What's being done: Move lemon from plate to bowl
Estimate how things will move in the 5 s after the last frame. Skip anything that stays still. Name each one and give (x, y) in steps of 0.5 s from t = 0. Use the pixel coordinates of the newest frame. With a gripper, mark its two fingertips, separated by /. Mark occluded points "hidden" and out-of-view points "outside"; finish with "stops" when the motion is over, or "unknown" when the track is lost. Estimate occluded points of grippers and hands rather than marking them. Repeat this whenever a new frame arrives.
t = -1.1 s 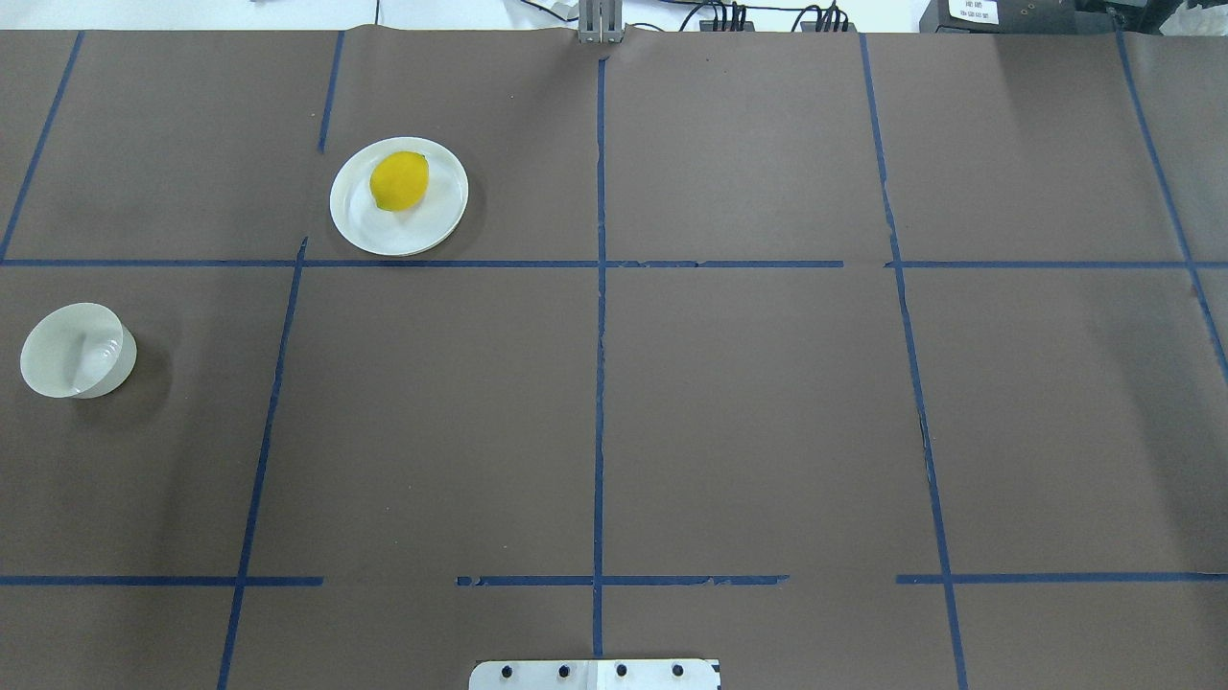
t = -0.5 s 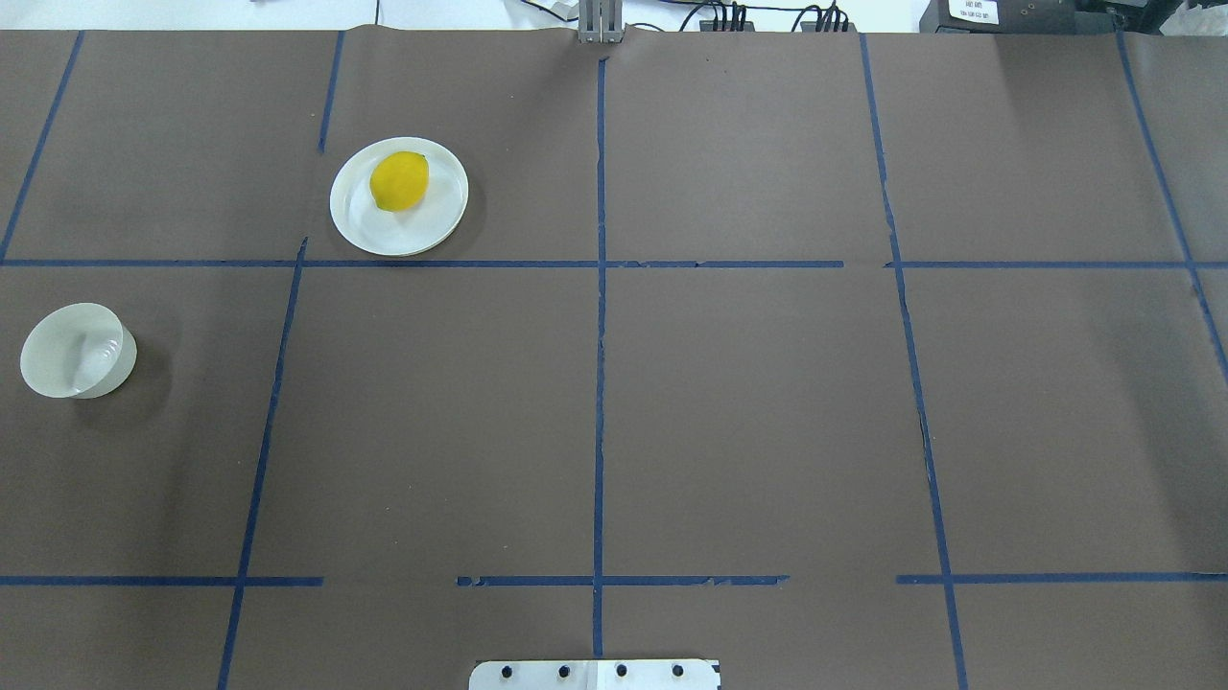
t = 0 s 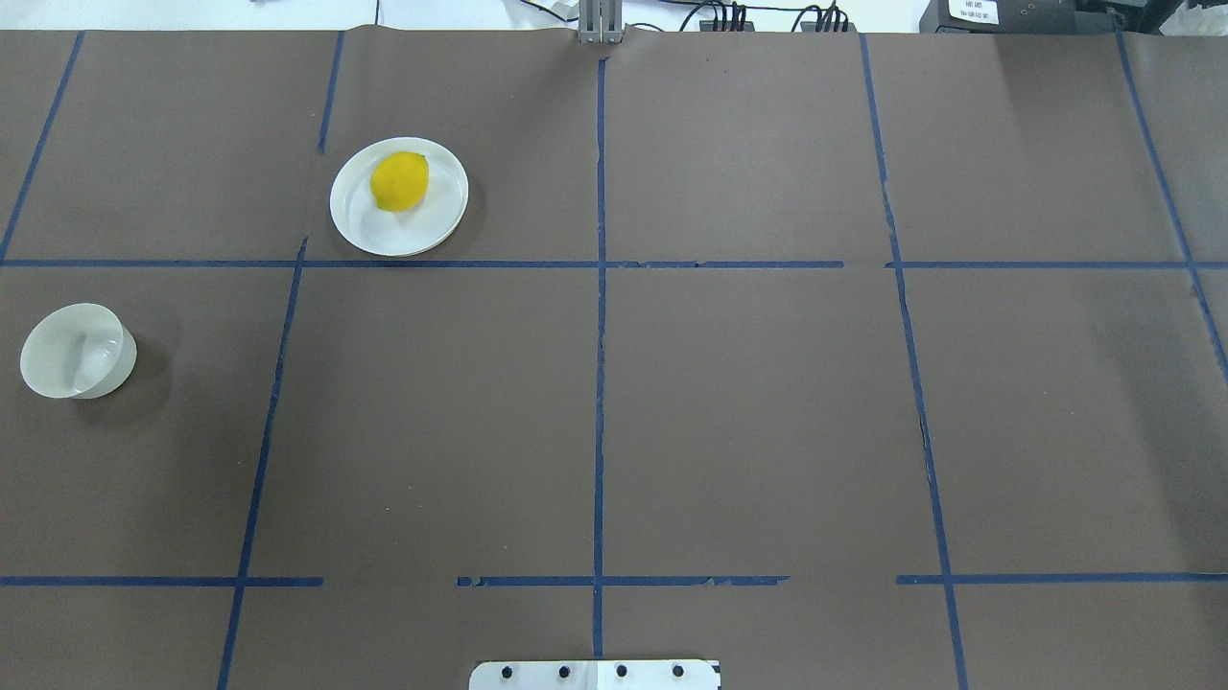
yellow lemon: (399, 180) (399, 180) (399, 180) (399, 180) (399, 180) (399, 180) (378, 169) (300, 169) (157, 234) (64, 301) (46, 337)
robot's left gripper: outside (88, 190)/(153, 201) (251, 164)/(319, 167) (339, 150)/(404, 151) (365, 166)/(427, 169) (367, 180)/(428, 183) (376, 179)/(420, 182) (295, 154)/(342, 153) (142, 236)/(195, 235) (29, 320)/(82, 316) (19, 345)/(73, 341)

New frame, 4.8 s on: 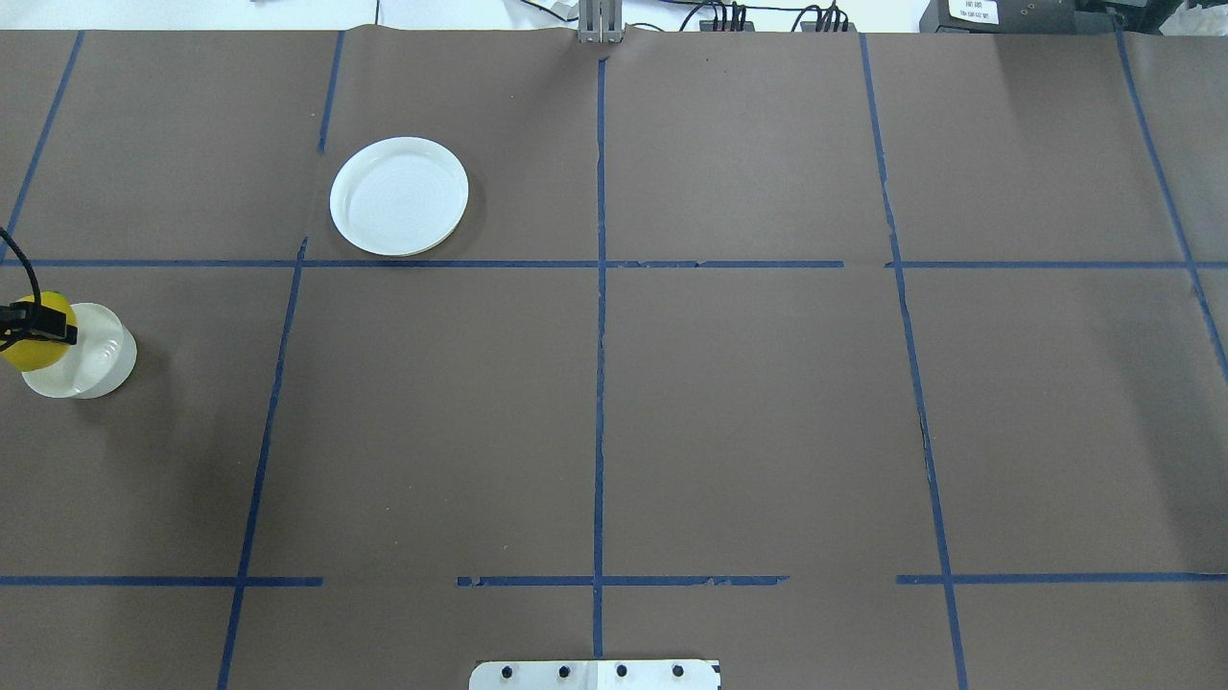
yellow lemon: (36, 332) (61, 345) stops
robot's left gripper: (19, 340)/(71, 336) (8, 344)/(81, 340) outside/(59, 331) outside outside outside outside outside stops

